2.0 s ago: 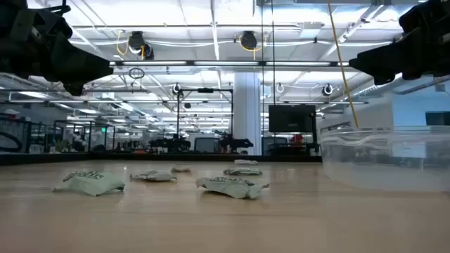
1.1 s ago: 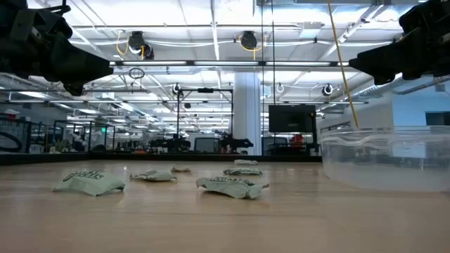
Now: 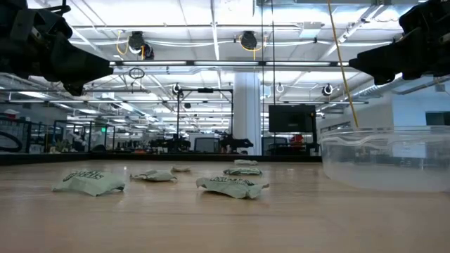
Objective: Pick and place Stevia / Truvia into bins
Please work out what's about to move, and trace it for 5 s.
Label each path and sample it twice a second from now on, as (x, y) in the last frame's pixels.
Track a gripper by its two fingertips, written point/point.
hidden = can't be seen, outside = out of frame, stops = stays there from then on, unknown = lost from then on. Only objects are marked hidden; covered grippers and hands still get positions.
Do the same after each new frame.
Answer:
robot's left gripper: (113, 70)/(109, 64) (113, 70)/(109, 64) (113, 70)/(109, 65) (113, 68)/(109, 63) (116, 55)/(115, 50) (115, 76)/(114, 71) (118, 66)/(118, 60) (124, 33)/(124, 27) (144, 41)/(146, 37) (150, 56)/(152, 53) (150, 58)/(152, 55)
robot's right gripper: (358, 64)/(351, 68) (358, 64)/(351, 68) (358, 64)/(351, 68) (358, 64)/(351, 68) (357, 61)/(350, 65) (356, 43)/(349, 49) (336, 50)/(334, 55) (343, 148)/(344, 147) (341, 167)/(342, 166) (312, 138)/(312, 138) (333, 109)/(333, 109)

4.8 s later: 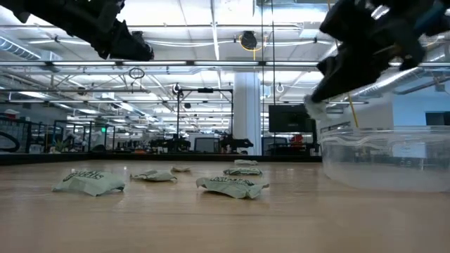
green sweetener packet: (316, 108) (331, 132) (347, 155) (356, 169) stops
green sweetener packet: (246, 162) (246, 162) (246, 162) (246, 162) (246, 162) (246, 162) (250, 162) (296, 98) (330, 130) (364, 162) (364, 162)
robot's left gripper: (150, 58)/(152, 55) (153, 52)/(155, 49) (155, 46)/(157, 43) (157, 42)/(159, 39) (156, 49)/(158, 47) (152, 61)/(154, 59) (151, 62)/(154, 60) (150, 66)/(153, 63) (153, 61)/(155, 58) (117, 88)/(111, 82) outside
robot's right gripper: (315, 100)/(315, 100) (347, 148)/(345, 148) (288, 77)/(286, 76) (247, 133)/(248, 131) (244, 151)/(249, 149) (247, 168)/(251, 166) (252, 162)/(253, 160) (298, 97)/(296, 100) (375, 132)/(359, 135) (289, 55)/(287, 58) (255, 61)/(257, 54)

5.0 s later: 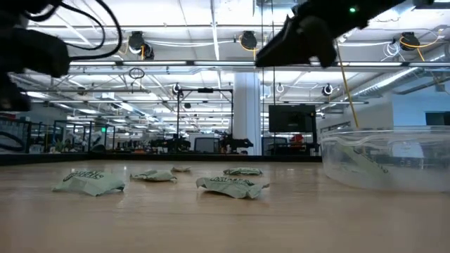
green sweetener packet: hidden hidden hidden hidden (183, 56) (202, 80) (235, 120) (267, 160) (280, 176) stops
robot's left gripper: outside outside outside outside (89, 92)/(88, 92) (262, 79)/(261, 78) (328, 106)/(328, 106) (192, 97)/(187, 97) (145, 48)/(143, 47) (131, 42)/(130, 41) (134, 53)/(133, 53)
robot's right gripper: (255, 61)/(257, 54) (231, 15)/(239, 15) (222, 9)/(229, 10) (222, 14)/(228, 16) (259, 7)/(269, 3) outside outside outside/(304, 12) outside/(341, 7) outside outside

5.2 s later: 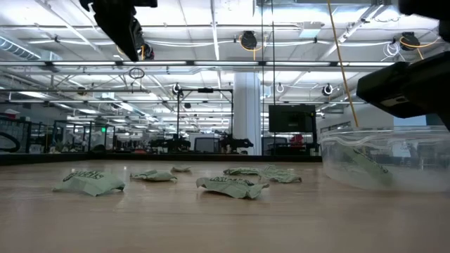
green sweetener packet: hidden (347, 65) (348, 122) (349, 161) stops
robot's left gripper: (136, 61)/(135, 60) (137, 63)/(136, 62) (139, 62)/(138, 62) (125, 68)/(123, 67) (161, 117)/(160, 117) (172, 135)/(170, 135) (169, 167)/(171, 168) (176, 168)/(181, 167) (179, 167)/(185, 164) (187, 166)/(192, 162) (187, 175)/(188, 175)
robot's right gripper: outside (377, 48)/(368, 52) (360, 129)/(347, 128) (281, 80)/(277, 81) (261, 71)/(261, 69) (256, 66)/(256, 66) (255, 66)/(255, 65) (255, 74)/(254, 73) (248, 71)/(249, 70) stops

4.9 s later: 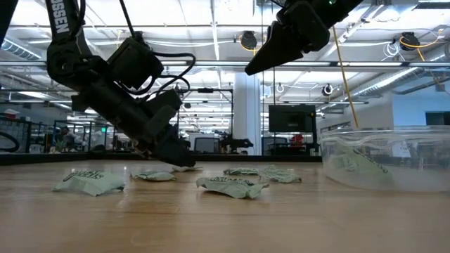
green sweetener packet: (186, 169) (181, 170) (181, 170) (181, 169) (179, 169) (177, 168) (176, 168) (174, 166) stops
robot's left gripper: (187, 175)/(189, 174) (188, 154)/(188, 154) (174, 156)/(175, 154) (178, 166)/(181, 163) (178, 175)/(179, 175) (177, 175)/(179, 173) (171, 178)/(172, 177) (168, 180)/(168, 180) (174, 175)/(174, 175) stops
robot's right gripper: (248, 71)/(248, 70) (240, 67)/(244, 70) (228, 91)/(232, 100) (222, 91)/(226, 99) (222, 92)/(226, 100) (222, 91)/(226, 100) (222, 91)/(225, 99) (221, 91)/(225, 99) (198, 126)/(205, 136) (185, 133)/(186, 131) (185, 164)/(183, 157)

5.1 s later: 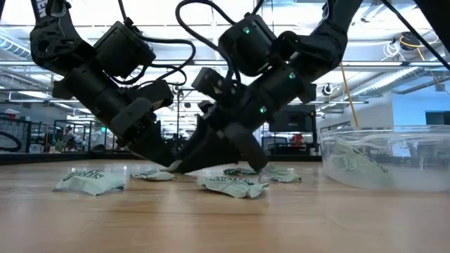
green sweetener packet: (280, 175) (283, 175) (283, 175) (290, 175) stops
green sweetener packet: (174, 165) (173, 162) (175, 162) (226, 97) (332, 110) (350, 150) (348, 160) (347, 160) stops
green sweetener packet: (243, 171) (243, 171) (243, 171) (243, 171) (243, 171) (243, 171) (243, 171) (243, 171) (243, 171) (248, 171) (252, 171)
robot's left gripper: (173, 175)/(174, 175) (174, 175)/(175, 175) (175, 171)/(176, 170) (157, 133)/(157, 130) (157, 128)/(157, 124) (157, 128)/(158, 124) (153, 128)/(151, 123) (150, 127)/(147, 122) stops
robot's right gripper: (183, 170)/(181, 162) (181, 165)/(179, 161) (182, 165)/(182, 165) (226, 94)/(226, 94) (335, 97)/(335, 97) (368, 137)/(364, 139) (299, 67)/(292, 72) (253, 142)/(249, 141) (257, 177)/(251, 173) (256, 163)/(252, 161) (263, 95)/(257, 97)

